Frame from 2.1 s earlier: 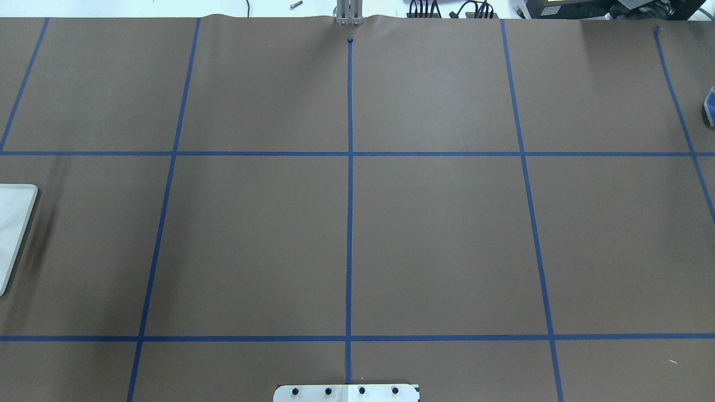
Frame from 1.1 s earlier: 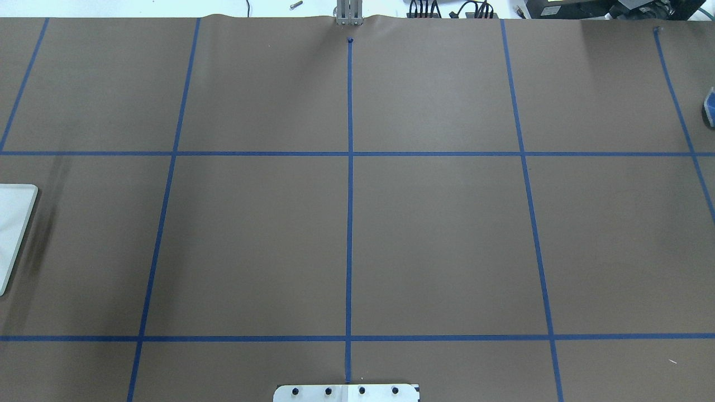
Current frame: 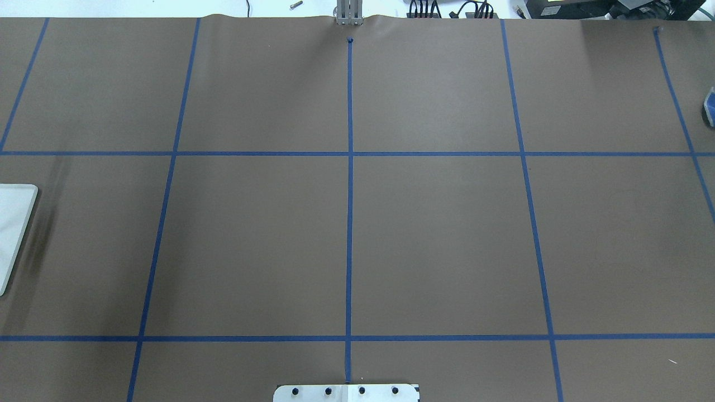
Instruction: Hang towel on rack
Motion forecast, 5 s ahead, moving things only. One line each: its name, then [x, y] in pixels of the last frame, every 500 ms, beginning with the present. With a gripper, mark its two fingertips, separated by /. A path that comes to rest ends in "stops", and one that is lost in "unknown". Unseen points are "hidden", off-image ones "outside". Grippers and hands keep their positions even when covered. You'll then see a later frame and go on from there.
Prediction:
blue towel: [711, 108] [711, 108] [711, 108] [711, 107] [712, 106] [710, 107] [709, 96] [704, 74] [678, 57] [624, 59] [568, 67]
robot's left gripper: outside outside outside outside outside outside outside outside outside outside [45, 104]/[73, 77]
robot's right gripper: outside outside outside outside outside outside outside outside [713, 21]/[714, 21] [650, 25]/[651, 26] [597, 29]/[598, 30]

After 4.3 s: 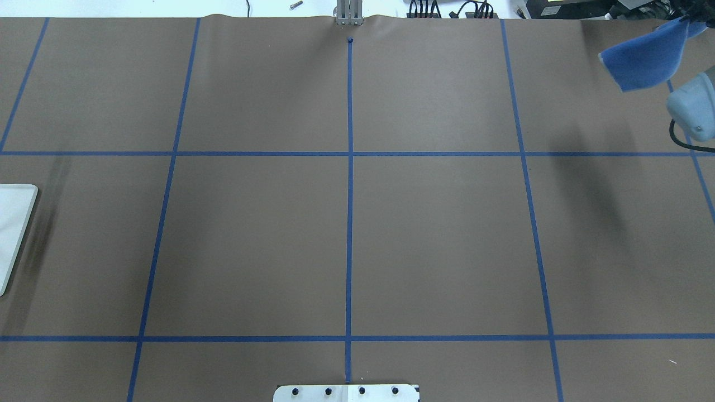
blue towel: [649, 56] [591, 63] [540, 75] [492, 89] [463, 103] [443, 101] [427, 102] [413, 104] [403, 114] [402, 121] [400, 128]
robot's left gripper: outside [6, 107]/[34, 84] [75, 100]/[102, 75] [139, 103]/[167, 76] [221, 131]/[244, 91] [284, 141]/[293, 89] [322, 154]/[327, 97] [353, 167]/[354, 109] [368, 162]/[365, 104] [368, 156]/[364, 98] [370, 153]/[366, 95]
robot's right gripper: [675, 22]/[677, 23] [616, 30]/[617, 31] [572, 29]/[573, 30] [521, 50]/[523, 51] [494, 62]/[496, 63] [475, 59]/[477, 60] [456, 61]/[458, 63] [445, 60]/[447, 61] [434, 70]/[436, 71] [437, 80]/[439, 82] [429, 90]/[431, 92]

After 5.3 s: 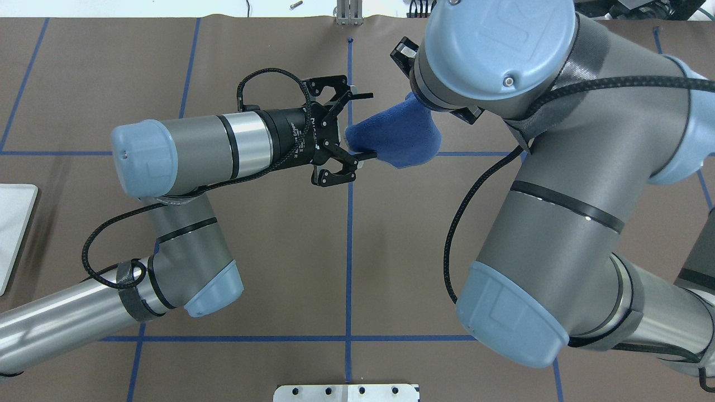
blue towel: [399, 132] [399, 130] [400, 135] [379, 152] [320, 108] [217, 114] [115, 120] [25, 129] [15, 160] [4, 194] [2, 217]
robot's left gripper: [373, 153]/[369, 96] [377, 146]/[374, 104] [379, 126]/[379, 125] [362, 127]/[362, 126] [282, 79]/[283, 78] [143, 31]/[145, 31] [43, 42]/[44, 42] outside outside outside outside
robot's right gripper: [427, 89]/[429, 91] [425, 88]/[427, 89] [425, 86]/[428, 88] [426, 69]/[454, 94] [460, 67]/[512, 103] [475, 77]/[530, 106] [508, 91]/[566, 112] [553, 118]/[613, 125] [593, 125]/[653, 123] [613, 117]/[673, 114] [618, 115]/[679, 113]

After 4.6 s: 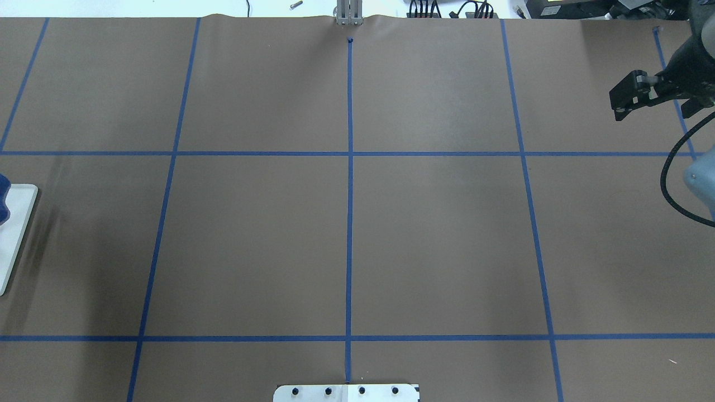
blue towel: [2, 199] [2, 220] [2, 236] stops
robot's right gripper: [614, 117]/[675, 114] [618, 115]/[679, 113] [618, 116]/[679, 113] [617, 112]/[677, 110] [618, 110]/[679, 107] [624, 105]/[685, 103] [643, 94]/[706, 93] [667, 83]/outside [695, 92]/outside outside outside

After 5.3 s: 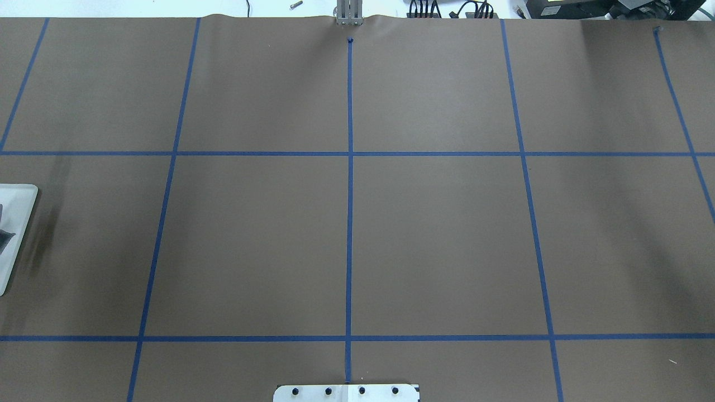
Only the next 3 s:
robot's right gripper: outside outside [711, 152]/outside [707, 151]/outside [695, 160]/outside [689, 151]/outside [698, 121]/outside

